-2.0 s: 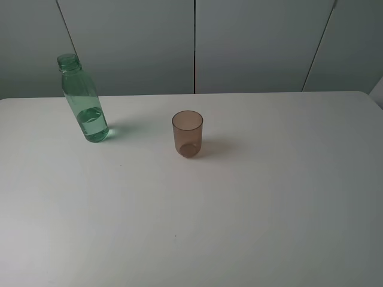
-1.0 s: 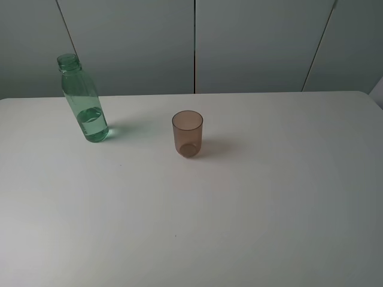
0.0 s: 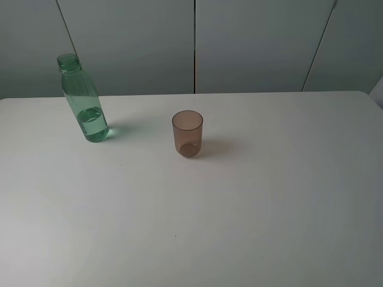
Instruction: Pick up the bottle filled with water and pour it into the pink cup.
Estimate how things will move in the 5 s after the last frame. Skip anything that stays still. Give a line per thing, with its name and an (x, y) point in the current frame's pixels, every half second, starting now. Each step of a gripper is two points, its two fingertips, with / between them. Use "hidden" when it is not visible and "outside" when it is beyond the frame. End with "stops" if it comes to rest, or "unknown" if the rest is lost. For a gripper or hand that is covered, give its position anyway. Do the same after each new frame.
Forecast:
black robot gripper: outside outside outside (22, 110)/(1, 54) (41, 117)/(16, 76) (60, 124)/(31, 99) (78, 132)/(47, 121) (84, 125)/(53, 114) (89, 118)/(60, 107) (93, 111)/(65, 100) (99, 110)/(72, 97)

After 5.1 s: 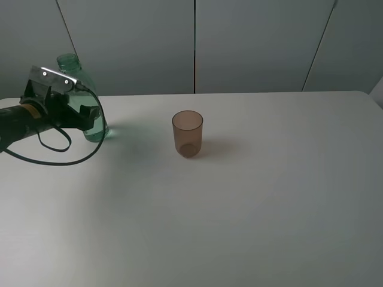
green transparent bottle: (84, 100) (84, 100) (84, 100) (84, 100) (85, 99) (86, 99) (87, 98) (91, 94) (105, 81) (137, 63) (147, 66)
black robot gripper: (100, 110)/(73, 97) (103, 108)/(76, 96) (105, 106)/(79, 96) (108, 105)/(81, 95) (109, 105)/(83, 96) (111, 105)/(84, 97) (110, 104)/(85, 97) (112, 101)/(89, 92) (124, 90)/(102, 78) (148, 78)/(136, 57) (151, 79)/(148, 55)

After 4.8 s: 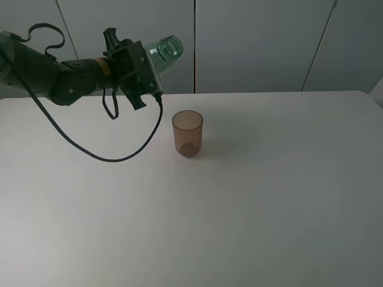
green transparent bottle: (147, 64) (148, 69) (149, 78) (149, 82) (147, 83) (149, 83) (151, 84) (150, 83) (148, 82) (146, 82) (145, 80)
black robot gripper: (152, 80)/(147, 56) (150, 79)/(149, 52) (151, 89)/(154, 63) (151, 93)/(157, 68) (149, 92)/(157, 68) (150, 93)/(160, 69) (151, 93)/(162, 69) (150, 93)/(161, 69) (148, 92)/(160, 69) (146, 91)/(159, 68) (146, 89)/(159, 67)

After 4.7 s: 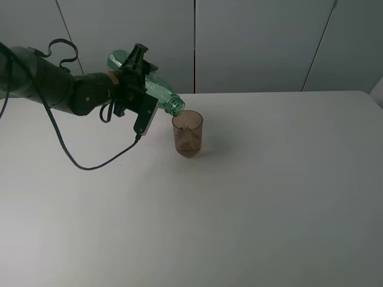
green transparent bottle: (145, 81) (146, 79) (147, 77) (148, 72) (150, 70) (147, 71) (140, 72) (133, 73) (117, 74) (124, 93) (126, 101)
black robot gripper: (145, 90)/(158, 68) (146, 87)/(159, 66) (146, 84)/(161, 64) (146, 79)/(163, 59) (148, 76)/(166, 57) (149, 77)/(160, 60) (149, 81)/(146, 65) (150, 85)/(133, 71) (139, 86)/(114, 76) (145, 103)/(121, 95) (147, 110)/(121, 100)

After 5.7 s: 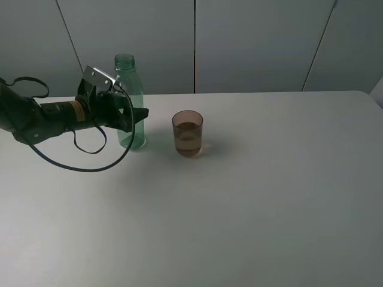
green transparent bottle: (129, 102) (129, 103) (129, 106) (128, 108) (126, 110) (125, 110) (123, 110) stops
black robot gripper: (149, 112)/(124, 102) (150, 111)/(124, 101) (152, 118)/(129, 106) (149, 121)/(126, 108) (146, 124)/(123, 110) (144, 124)/(120, 111) (141, 123)/(117, 110) (140, 131)/(115, 118) (117, 126)/(88, 112) (82, 110)/(48, 97) outside

